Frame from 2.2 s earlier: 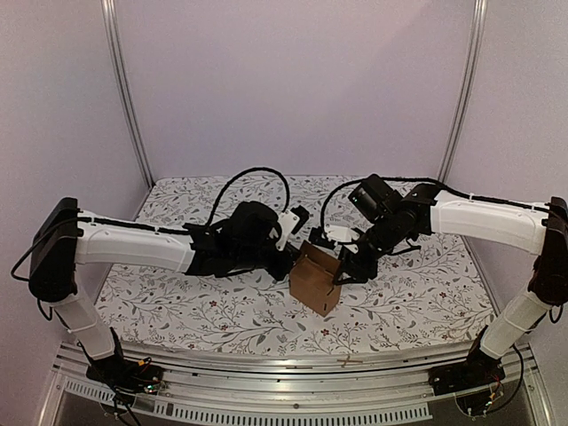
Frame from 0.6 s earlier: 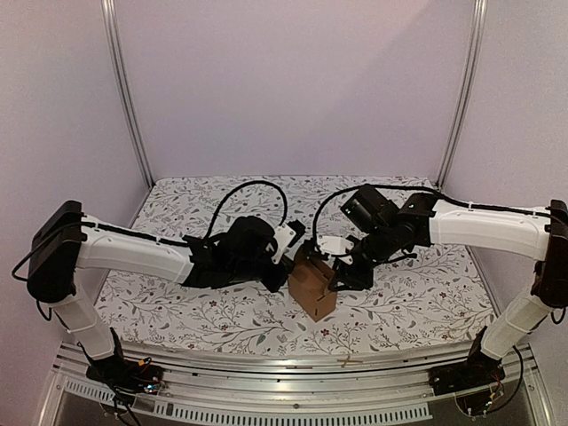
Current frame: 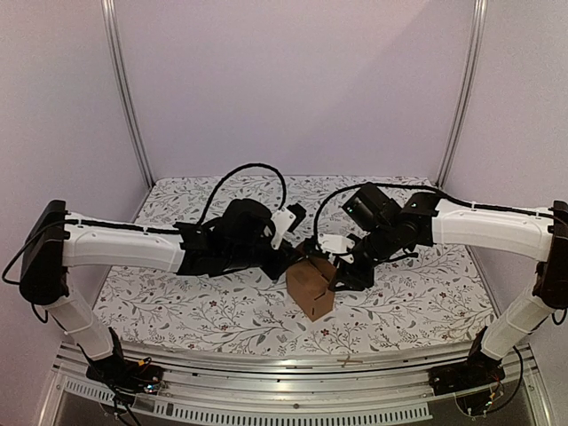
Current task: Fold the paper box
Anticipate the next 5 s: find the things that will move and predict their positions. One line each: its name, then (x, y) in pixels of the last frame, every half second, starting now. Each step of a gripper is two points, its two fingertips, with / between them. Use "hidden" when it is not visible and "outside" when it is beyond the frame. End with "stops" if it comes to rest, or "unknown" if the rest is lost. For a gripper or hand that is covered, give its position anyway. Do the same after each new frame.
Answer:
brown cardboard box: (311, 287) (311, 287) (310, 287) (310, 287) (309, 288) (307, 289) (305, 290) (303, 292) (299, 293) (295, 291) (291, 288)
robot's left gripper: (290, 247)/(299, 255) (298, 249)/(300, 251) (301, 253)/(301, 253) (299, 254)/(299, 254) (299, 254)/(299, 255) (297, 255)/(297, 255) (294, 257)/(294, 257) (291, 258)/(291, 258) (285, 258)/(285, 258) (277, 259)/(277, 259) (273, 258)/(273, 258)
robot's right gripper: (331, 289)/(333, 272) (331, 289)/(333, 272) (328, 284)/(331, 267) (328, 287)/(330, 271) (325, 287)/(328, 272) (325, 289)/(327, 273) (324, 291)/(326, 275) (322, 295)/(323, 280) (320, 292)/(322, 277) (319, 289)/(320, 274) (313, 284)/(314, 268)

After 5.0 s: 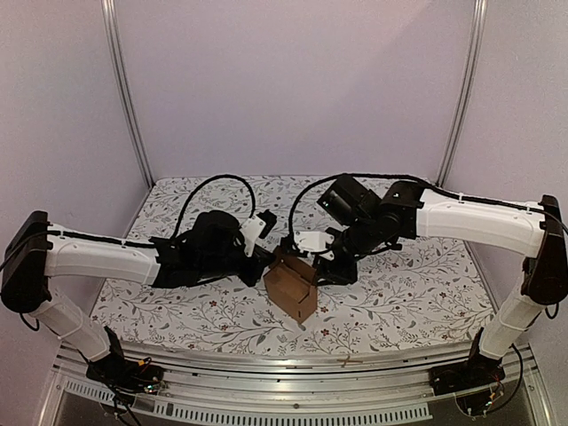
robot's right gripper: (314, 284)/(315, 268) (311, 290)/(312, 276) (306, 290)/(308, 276) (303, 292)/(305, 279) (305, 280)/(309, 268) (304, 280)/(308, 268) (304, 281)/(307, 269) (303, 284)/(306, 273) stops

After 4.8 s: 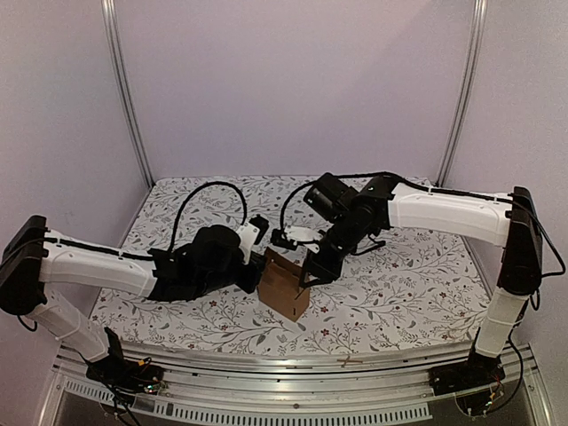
brown cardboard box: (284, 285) (279, 295) (278, 295) (280, 293) (280, 293) (280, 294) (280, 297) (279, 297) (280, 296) (284, 294) (285, 293)
robot's left gripper: (266, 262)/(266, 262) (261, 265)/(261, 265) (258, 268)/(258, 268) (258, 268)/(258, 268) (260, 269)/(260, 269) (259, 269)/(259, 270) (259, 273)/(261, 275) (237, 277)/(249, 286) (248, 256)/(260, 261) (258, 271)/(269, 275) (260, 270)/(270, 274)
robot's right gripper: (302, 286)/(305, 275) (299, 297)/(301, 284) (302, 303)/(303, 287) (301, 297)/(301, 274) (293, 274)/(296, 258) (294, 279)/(296, 271) (292, 282)/(293, 278) (291, 294)/(292, 284) (291, 299)/(291, 285) (305, 298)/(305, 279) (304, 267)/(305, 265)

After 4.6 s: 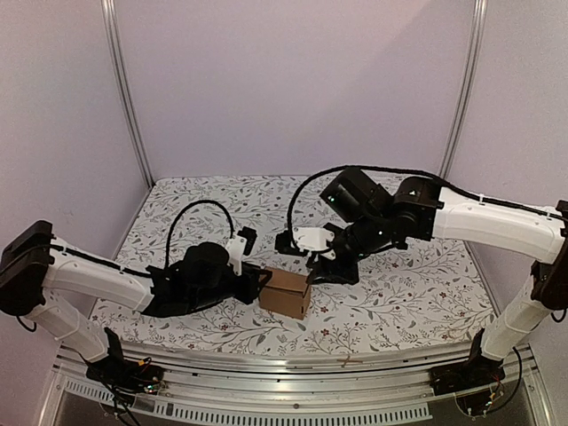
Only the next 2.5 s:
robot's left gripper: (260, 270)/(270, 275) (260, 270)/(270, 274) (259, 268)/(270, 273) (258, 244)/(265, 248) (265, 267)/(269, 269) (245, 209)/(273, 223)
robot's right gripper: (309, 281)/(309, 267) (302, 281)/(302, 280) (306, 283)/(307, 281) (309, 272)/(309, 269) (303, 288)/(303, 285) (345, 211)/(353, 194)

